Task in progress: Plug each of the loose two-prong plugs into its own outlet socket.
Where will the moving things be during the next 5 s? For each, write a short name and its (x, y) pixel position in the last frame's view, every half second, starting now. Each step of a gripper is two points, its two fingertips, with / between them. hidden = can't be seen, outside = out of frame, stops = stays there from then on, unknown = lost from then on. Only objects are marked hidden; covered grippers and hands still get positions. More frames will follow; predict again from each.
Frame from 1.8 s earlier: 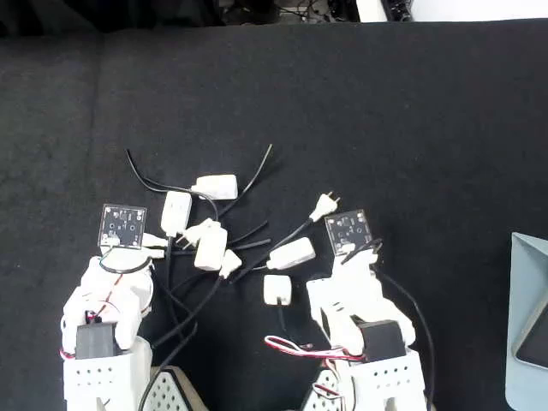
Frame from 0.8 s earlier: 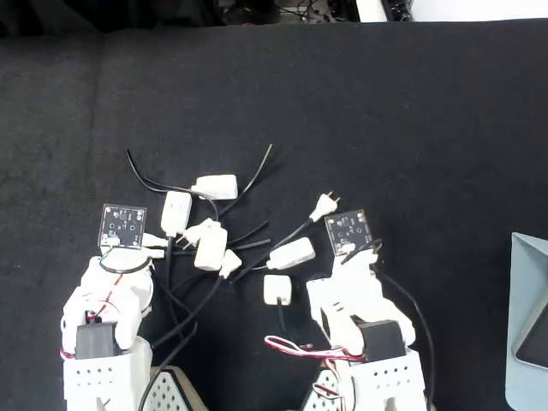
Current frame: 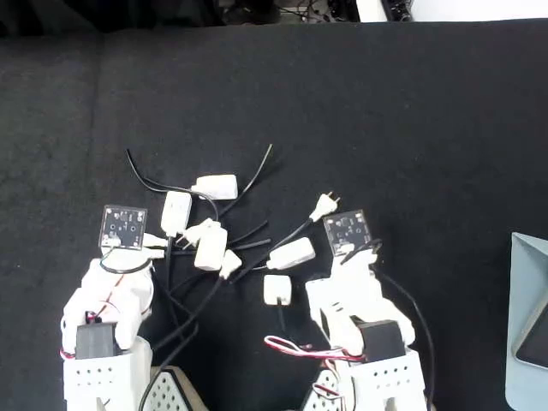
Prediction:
white two-prong plug with black cord: (323, 207) (323, 207) (323, 207) (323, 207) (323, 207) (320, 207) (315, 211) (309, 217) (304, 223) (311, 220) (327, 211)
white outlet socket with black cord: (277, 290) (279, 292) (278, 296) (277, 306) stops
left gripper: (138, 270)/(131, 270) (113, 261)/(106, 263) (86, 248)/(79, 253) (91, 243)/(71, 261) (100, 240)/(66, 266) (105, 239)/(64, 267) stops
right gripper: (330, 274)/(337, 272) (347, 263)/(354, 261) (335, 239)/(344, 235) (307, 223)/(325, 207) (305, 219)/(326, 197) (314, 218)/(328, 197) (313, 220)/(322, 201) (308, 226)/(316, 207) (302, 231)/(310, 213) (309, 229)/(317, 211) (325, 220)/(333, 203)

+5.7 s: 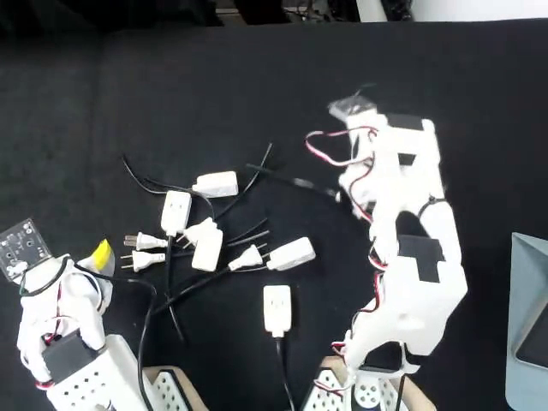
white two-prong plug with black cord: (349, 199) (338, 201) (327, 203) (320, 204) (321, 205) (324, 210) (327, 214) (330, 218) (333, 216) (336, 207) (338, 207)
right gripper: (348, 208)/(356, 192) (336, 210)/(347, 192) (325, 212)/(338, 193) (314, 215)/(330, 194) (317, 214)/(331, 197) (321, 219)/(335, 202) (322, 225)/(339, 206) (324, 232)/(344, 209) (327, 231)/(346, 208) (331, 221)/(344, 200) (335, 217)/(344, 200)

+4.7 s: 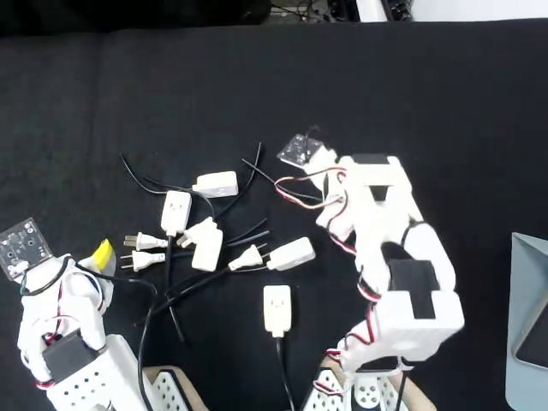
white two-prong plug with black cord: (337, 204) (339, 209) (353, 200) (356, 198) (357, 202) (356, 204) (356, 205) (356, 205) (356, 205) (360, 205) (365, 205)
white outlet socket with black cord: (208, 248) (208, 248) (208, 248) (208, 248) (208, 248) (204, 247) (208, 246) (200, 244) (188, 244) (190, 242) (195, 239)
white outlet socket with black cord: (176, 213) (176, 213) (176, 213) (176, 213) (176, 213) (174, 212) (172, 210) (171, 210) (161, 206) (156, 204) (152, 203)
white two-prong plug with black cord: (197, 232) (197, 232) (197, 232) (197, 232) (197, 232) (197, 232) (197, 231) (196, 229) (190, 229) (186, 226) (182, 223)
left gripper: (106, 239)/(64, 267) (106, 239)/(64, 267) (98, 223)/(56, 247) (157, 226)/(111, 225) (218, 252)/(176, 230) (222, 249)/(187, 234) (223, 253)/(194, 239) (221, 252)/(188, 237) (203, 238)/(168, 229) (206, 246)/(174, 233) (216, 259)/(186, 240)
right gripper: (333, 217)/(343, 197) (337, 218)/(345, 201) (348, 209)/(360, 193) (348, 203)/(366, 196) (348, 206)/(367, 202) (348, 209)/(366, 204) (348, 210)/(366, 205) (348, 210)/(366, 205) (348, 210)/(366, 205) (351, 209)/(370, 205) (356, 209)/(375, 205)

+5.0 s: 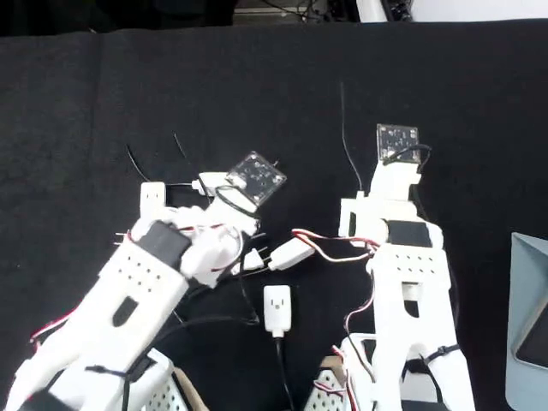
white outlet socket with black cord: (195, 239) (195, 239) (184, 240) hidden hidden hidden (220, 259) (220, 259) (214, 249) (212, 242) (214, 241)
left gripper: (216, 259)/(186, 240) (209, 277)/(173, 255) (202, 251)/(170, 240) (201, 253)/(174, 241) (232, 261)/(199, 241) (234, 269)/(197, 246) (222, 270)/(185, 248) (225, 274)/(190, 248) (218, 265)/(195, 242) (212, 253)/(189, 234) (213, 243)/(182, 226)

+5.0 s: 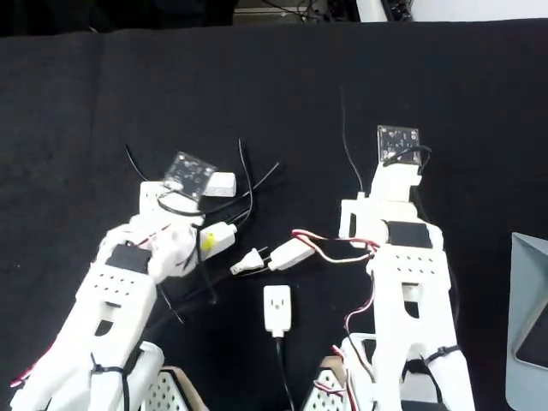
white outlet socket with black cord: (214, 241) (217, 245) (226, 250) (224, 248) (223, 247) (223, 245) (212, 235) (182, 216) (195, 237) (202, 240) (202, 240)
left gripper: (213, 243)/(182, 226) (217, 251)/(187, 230) (224, 271)/(200, 241) (222, 267)/(201, 238) (226, 261)/(202, 234) (231, 256)/(206, 230) (217, 247)/(200, 225) (188, 230)/(169, 215) (191, 247)/(163, 231) (192, 248)/(157, 232) (189, 243)/(150, 230)

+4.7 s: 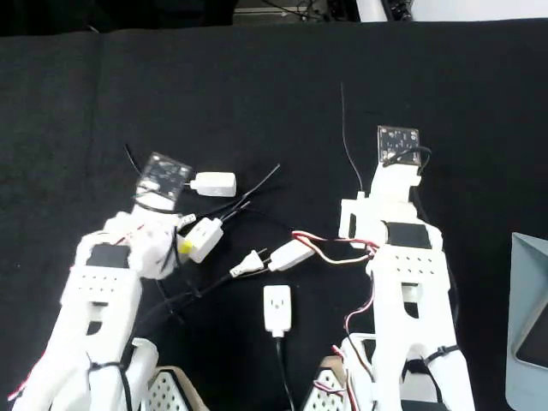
white two-prong plug with black cord: (365, 205) (353, 203) (309, 206) (237, 220) (213, 237) (209, 247) (202, 243) (193, 241) (192, 237) (193, 234) (196, 239)
left gripper: (192, 248)/(156, 233) (186, 240)/(146, 228) (162, 236)/(120, 231) (132, 226)/(87, 232) (153, 210)/(104, 214) (181, 205)/(128, 206) (143, 203)/(92, 215) (107, 202)/(59, 225) (104, 207)/(56, 232) stops
right gripper: (356, 209)/(375, 205) (344, 207)/(363, 203) (301, 211)/(319, 203) (228, 228)/(245, 215) (198, 246)/(218, 231) (196, 255)/(216, 239) (190, 251)/(209, 236) (183, 248)/(201, 234) (184, 245)/(201, 231) (185, 242)/(202, 228) (187, 246)/(204, 232)

